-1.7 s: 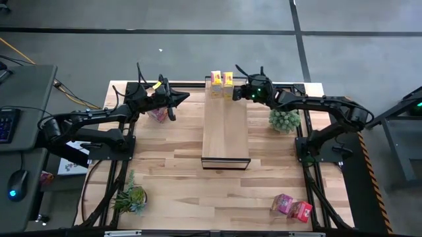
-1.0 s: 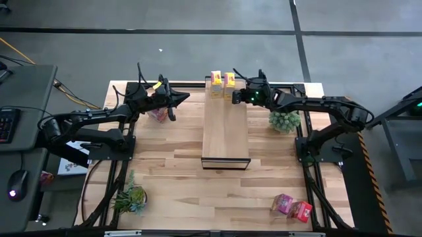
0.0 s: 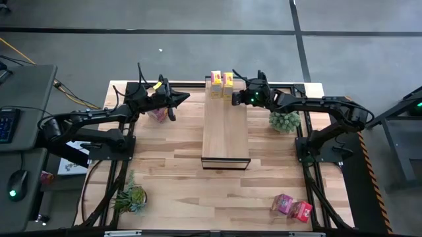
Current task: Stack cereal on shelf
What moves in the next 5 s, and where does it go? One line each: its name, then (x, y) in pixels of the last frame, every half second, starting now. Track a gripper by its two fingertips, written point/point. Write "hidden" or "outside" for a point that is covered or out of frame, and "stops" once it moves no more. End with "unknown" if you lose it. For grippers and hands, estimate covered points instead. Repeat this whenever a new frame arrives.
robot's right gripper: (233, 93)/(233, 93) (238, 92)/(238, 92) (240, 96)/(240, 96) (234, 84)/(234, 84) (234, 80)/(234, 80) (239, 85)/(239, 85) (229, 103)/(229, 103) (229, 98)/(229, 98) (230, 96)/(230, 96) (232, 100)/(232, 100) (248, 101)/(248, 101)

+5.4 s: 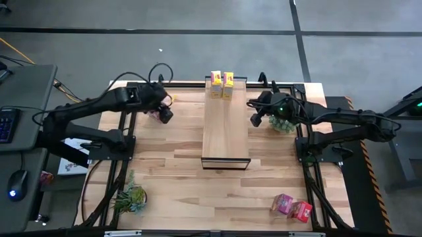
purple cereal box: (161, 113) (161, 113) (161, 113) (161, 113) (161, 113) (161, 113) (161, 113) (170, 107) hidden hidden hidden
robot's left gripper: (162, 100)/(169, 108) (156, 102)/(164, 109) (154, 102)/(162, 108) (156, 104)/(164, 111) (156, 105)/(164, 111) (156, 105)/(164, 112) (156, 105)/(163, 111) (167, 104)/(170, 108) (186, 96)/(187, 101) (213, 102)/(212, 107) (215, 98)/(214, 106)

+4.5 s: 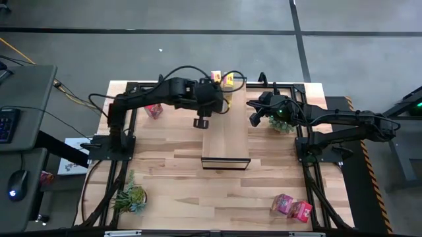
robot's left gripper: (213, 102)/(212, 107) (215, 98)/(214, 106) (216, 94)/(215, 106) (211, 85)/(211, 98) (205, 95)/(205, 96) (203, 105)/(203, 105) (209, 112)/(209, 112) (209, 104)/(209, 104) (210, 102)/(210, 102) stops
robot's right gripper: (249, 101)/(249, 101) (249, 101)/(249, 101) (249, 101)/(249, 101) (249, 102)/(249, 102) (236, 111)/(236, 111) (230, 103)/(230, 103) (226, 100)/(226, 100) (224, 105)/(224, 105) (223, 106)/(223, 106) stops

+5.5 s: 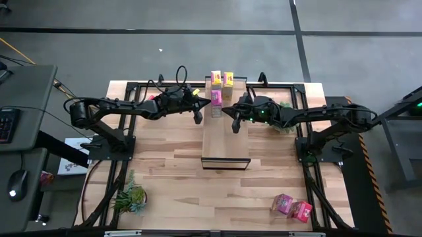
robot's left gripper: (210, 101)/(210, 101) (210, 99)/(210, 99) (194, 98)/(194, 98) (189, 101)/(189, 101) stops
robot's right gripper: (222, 110)/(222, 110) (222, 110)/(222, 110) (227, 110)/(227, 110) (245, 111)/(245, 111) (263, 120)/(270, 113) (278, 166)/(291, 164) (282, 197)/(296, 198) (278, 203)/(292, 203) (278, 204)/(292, 204) (280, 204)/(294, 204) (277, 200)/(290, 200)

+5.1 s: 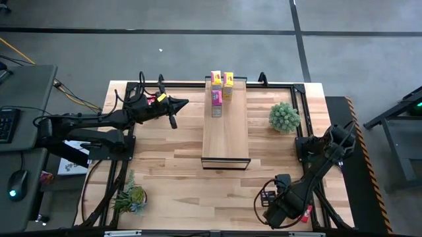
purple cereal box: hidden hidden hidden (268, 209) (257, 169) (243, 118) (241, 103) (231, 104) (234, 103) (235, 104) (237, 105)
robot's right gripper: (277, 199)/(290, 199) (278, 201)/(291, 201) (278, 201)/(289, 200) (275, 206)/(281, 204) (240, 181)/(243, 177) (248, 115)/(253, 113) (243, 99)/(249, 97) (231, 101)/(236, 98) (231, 100)/(237, 97) (232, 100)/(238, 97) (232, 103)/(241, 98)

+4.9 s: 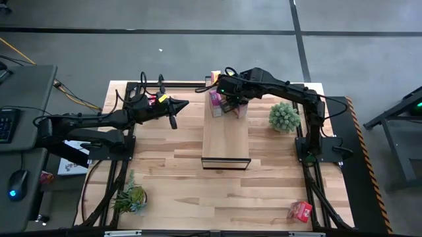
purple cereal box: (237, 105) (237, 105) (237, 105) (237, 105) (237, 105) (237, 105) (236, 105) (233, 106) (230, 108) stops
robot's left gripper: (189, 102)/(189, 102) (189, 102)/(189, 102) (189, 100)/(189, 100) (189, 102)/(189, 102) (199, 105)/(199, 105) (208, 109)/(208, 109) (208, 107)/(208, 107) (209, 110)/(209, 110) (209, 109)/(209, 109) (208, 106)/(208, 106) (204, 107)/(204, 107)
robot's right gripper: (232, 103)/(240, 99) (226, 100)/(235, 94) (232, 90)/(242, 82) (263, 87)/(264, 86) (258, 101)/(258, 101) (249, 102)/(249, 102) (240, 105)/(240, 105) (236, 107)/(236, 107) (235, 110)/(235, 110) (235, 113)/(235, 113) (232, 127)/(232, 127)

